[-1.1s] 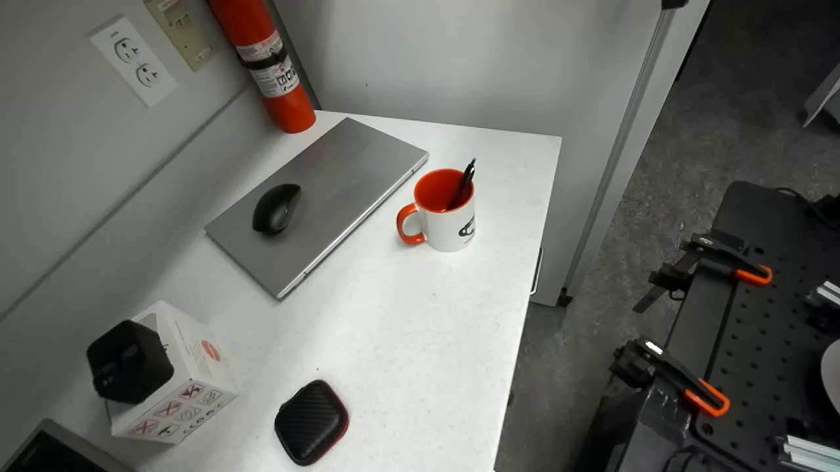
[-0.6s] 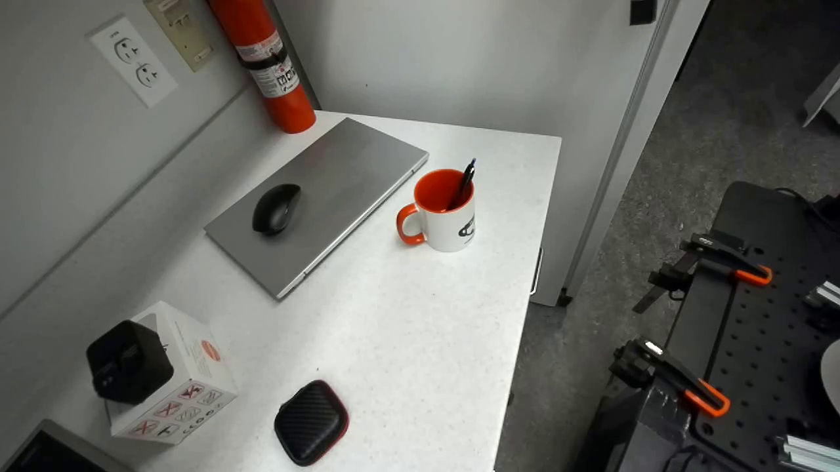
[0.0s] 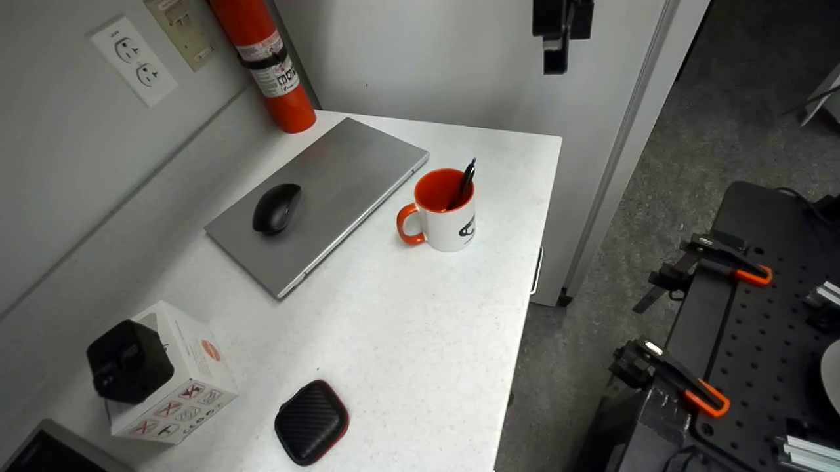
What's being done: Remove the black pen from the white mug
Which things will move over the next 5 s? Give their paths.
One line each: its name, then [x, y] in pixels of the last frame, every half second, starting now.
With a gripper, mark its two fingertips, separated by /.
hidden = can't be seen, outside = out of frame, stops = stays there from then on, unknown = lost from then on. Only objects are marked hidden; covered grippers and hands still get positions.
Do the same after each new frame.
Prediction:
black pen: [455, 195] [455, 195] [455, 195] [455, 195] [455, 195] [455, 195] [456, 188] [458, 162] [460, 135] [468, 130] [480, 140]
black robot gripper: [555, 71]/[580, 37] [542, 83]/[570, 51] [484, 125]/[519, 107] [460, 152]/[496, 139] [464, 160]/[489, 150] [467, 167]/[482, 161] [472, 165]/[479, 161] [480, 135]/[488, 131] [489, 105]/[497, 101] [495, 108]/[503, 103] [500, 132]/[507, 126]

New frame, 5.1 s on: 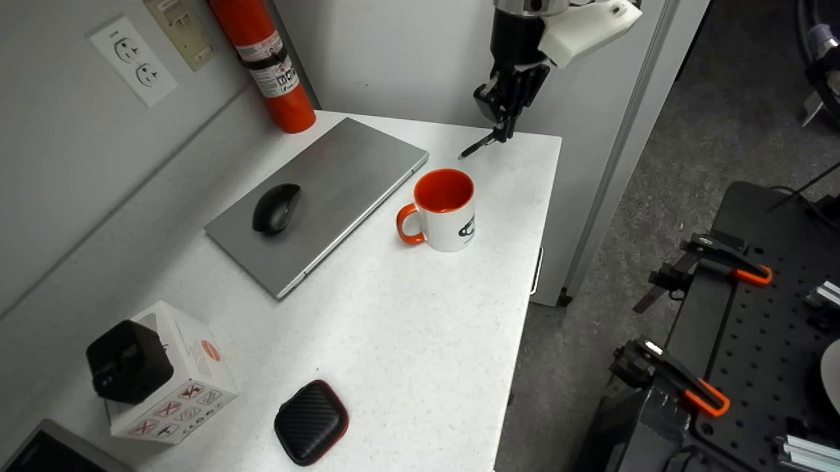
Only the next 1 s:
black pen: [483, 143] [489, 202] [480, 215]
black robot gripper: [501, 139]/[508, 132] [507, 178]/[523, 168] [486, 171]/[524, 151]

